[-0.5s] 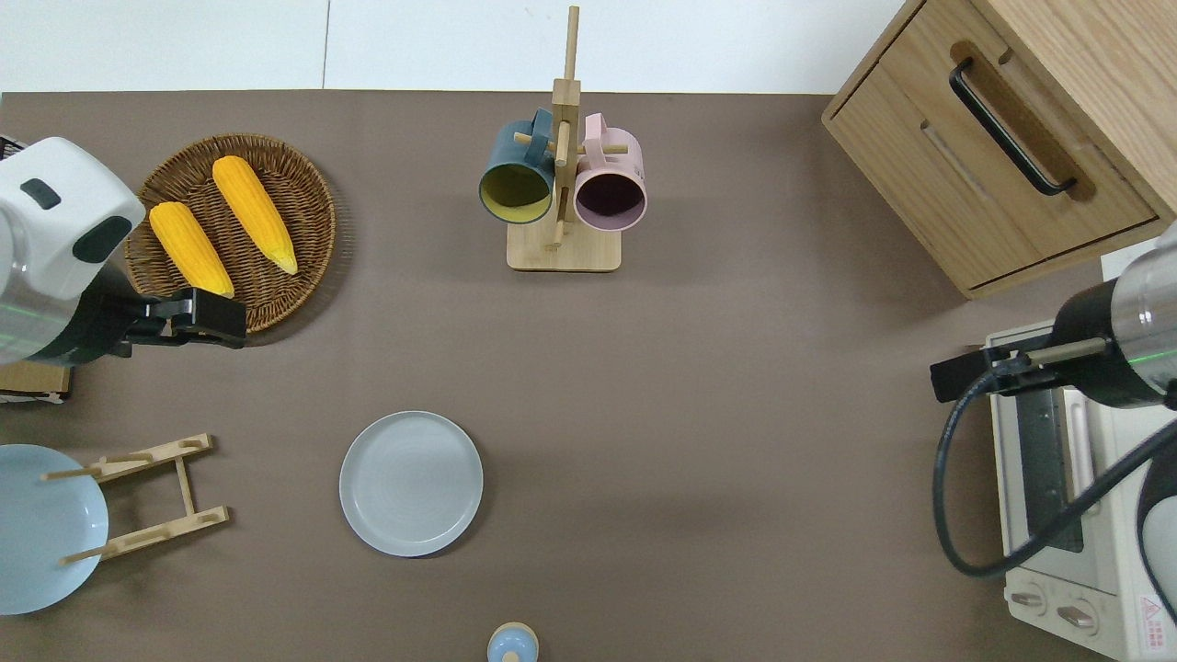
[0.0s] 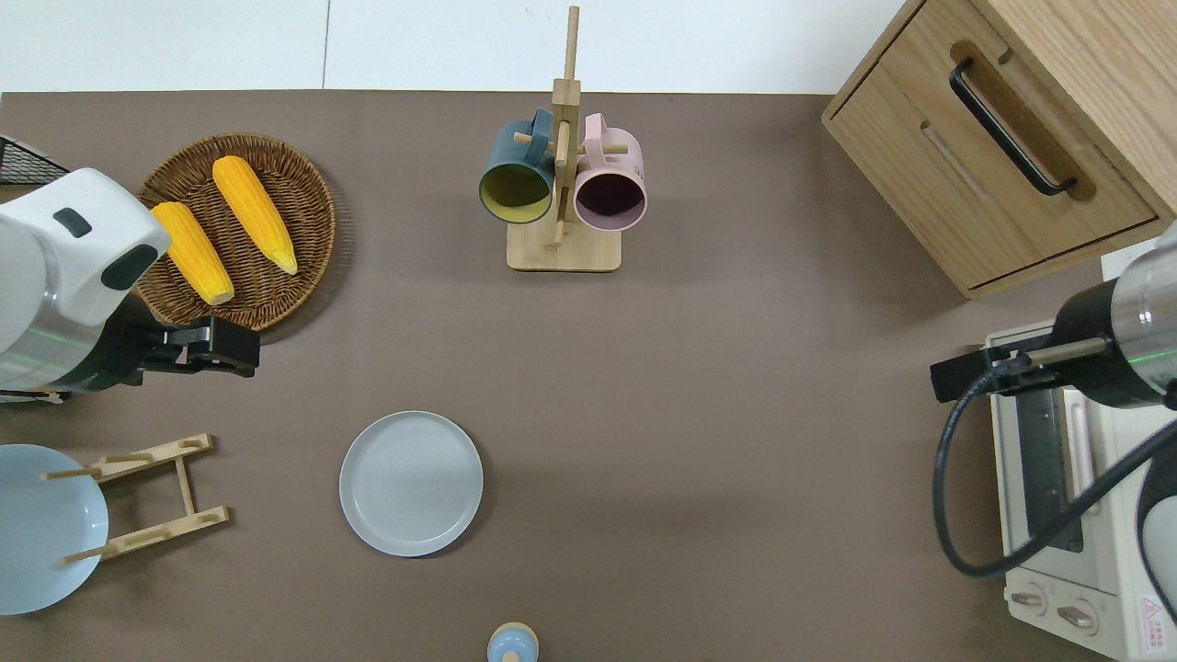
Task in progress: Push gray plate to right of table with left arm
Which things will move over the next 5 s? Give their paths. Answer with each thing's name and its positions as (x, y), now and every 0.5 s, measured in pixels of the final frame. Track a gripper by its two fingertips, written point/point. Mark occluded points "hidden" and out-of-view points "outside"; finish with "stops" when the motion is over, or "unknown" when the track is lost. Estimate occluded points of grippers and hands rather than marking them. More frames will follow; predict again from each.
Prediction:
gray plate: (412, 482) (412, 482) (412, 482) (412, 482) (412, 482) (412, 482) (417, 471) (421, 470) (467, 452) (534, 454) (603, 454)
robot's left gripper: (248, 368)/(145, 376) (270, 408)/(170, 417) (307, 447)/(223, 459) (341, 467)/(268, 477) (366, 470)/(297, 478) (375, 469)/(320, 476) (357, 471)/(352, 472) (357, 471)/(354, 472) (406, 464)/(403, 465) (472, 473)/(469, 474) (546, 476)/(543, 477)

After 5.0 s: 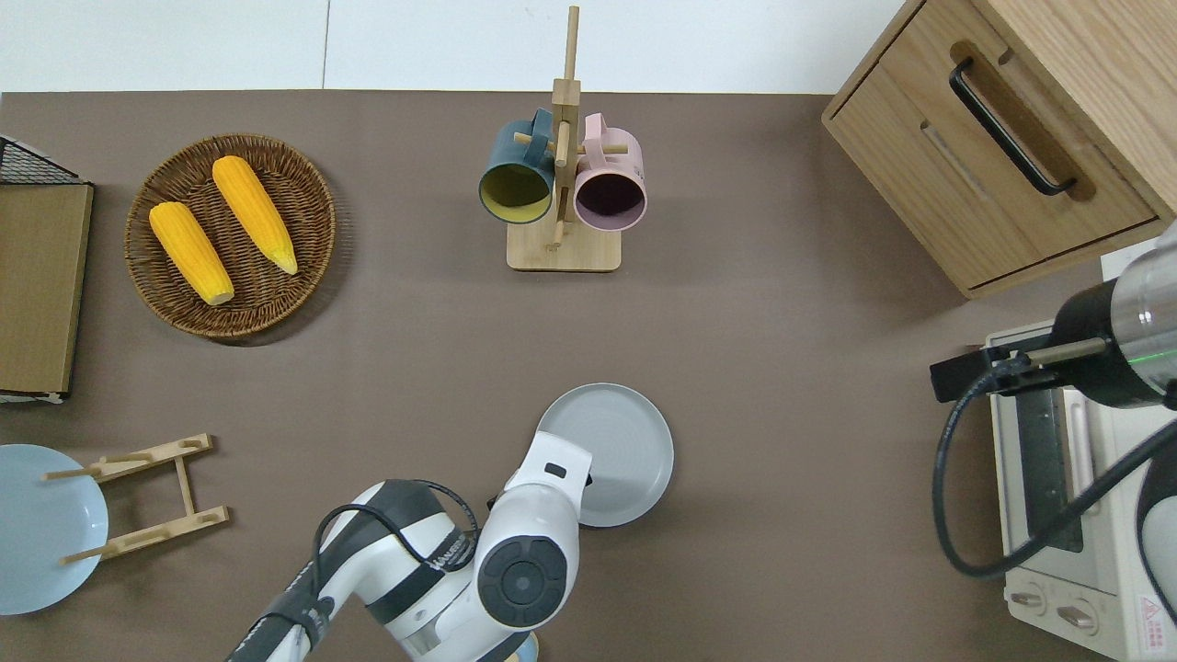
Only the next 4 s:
gray plate: (603, 454) (619, 449) (635, 443) (645, 440) stops
robot's left gripper: (546, 476)/(543, 477) (578, 468)/(569, 472) (602, 453)/(549, 476) (595, 445)/(536, 470) (525, 429)/(451, 443) (409, 370)/(322, 383) (279, 349)/(180, 357) (250, 346)/(145, 355) (244, 344)/(139, 355)

